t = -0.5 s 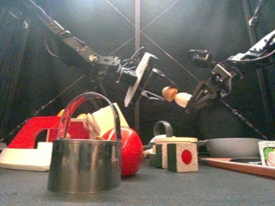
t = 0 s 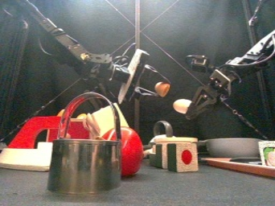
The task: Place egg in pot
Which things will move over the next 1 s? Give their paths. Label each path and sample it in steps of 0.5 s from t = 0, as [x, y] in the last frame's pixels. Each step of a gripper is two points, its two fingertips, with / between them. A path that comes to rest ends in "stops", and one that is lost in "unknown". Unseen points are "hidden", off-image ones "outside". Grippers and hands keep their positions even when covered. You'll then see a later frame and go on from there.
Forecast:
white toy egg: [183, 106] [174, 127] hidden
right gripper: [187, 118]/[186, 113] [180, 136]/[178, 131] [184, 128]/[180, 122]

